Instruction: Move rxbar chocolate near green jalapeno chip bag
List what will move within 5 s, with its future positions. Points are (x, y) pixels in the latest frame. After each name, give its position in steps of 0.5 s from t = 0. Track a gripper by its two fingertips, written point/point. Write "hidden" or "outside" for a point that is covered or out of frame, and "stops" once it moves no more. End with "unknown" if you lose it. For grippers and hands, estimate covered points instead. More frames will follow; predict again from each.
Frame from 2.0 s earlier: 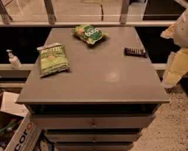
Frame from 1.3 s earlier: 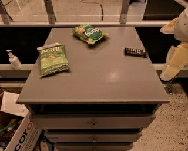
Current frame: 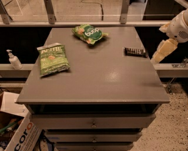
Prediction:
black rxbar chocolate bar: (136, 52) (136, 52) (136, 52) (136, 52) (136, 52) (136, 52) (136, 52) (133, 53) (132, 53) (133, 52) (134, 49)
white gripper with yellow fingers: (153, 62)/(160, 29) (150, 62)/(158, 31) (144, 62)/(154, 35) (136, 63)/(147, 41) (133, 62)/(145, 43) (133, 62)/(145, 45) (132, 61)/(145, 46) (134, 58)/(142, 49) (135, 56)/(140, 50) (136, 54)/(140, 49) (138, 51)/(141, 46)

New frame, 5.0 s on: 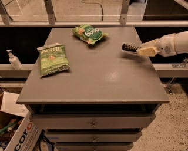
black rxbar chocolate bar: (134, 49) (134, 39) (130, 36) (110, 46) (98, 49) (90, 49) (81, 49) (78, 49) (76, 52) (73, 57) (70, 61)
green Kettle jalapeno chip bag: (53, 60) (53, 60) (53, 60) (53, 60) (53, 60) (53, 60) (53, 60) (53, 60) (53, 60) (49, 61) (44, 63)
white gripper with yellow fingers: (138, 51)/(141, 46) (139, 42)/(142, 35) (135, 40)/(138, 31) (115, 48)/(116, 39) (103, 51)/(104, 41) (95, 51)/(96, 41) (85, 51)/(86, 41) (81, 51)/(82, 41) (78, 54)/(80, 45) (75, 59)/(77, 50) (73, 63)/(73, 54)

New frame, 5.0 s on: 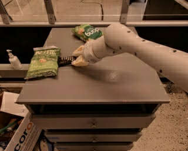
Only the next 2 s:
black rxbar chocolate bar: (70, 61) (69, 63) (68, 67) stops
white gripper with yellow fingers: (73, 63)/(73, 54) (71, 66)/(72, 55) (69, 70)/(70, 56) (73, 75)/(76, 49) (77, 80)/(82, 41)

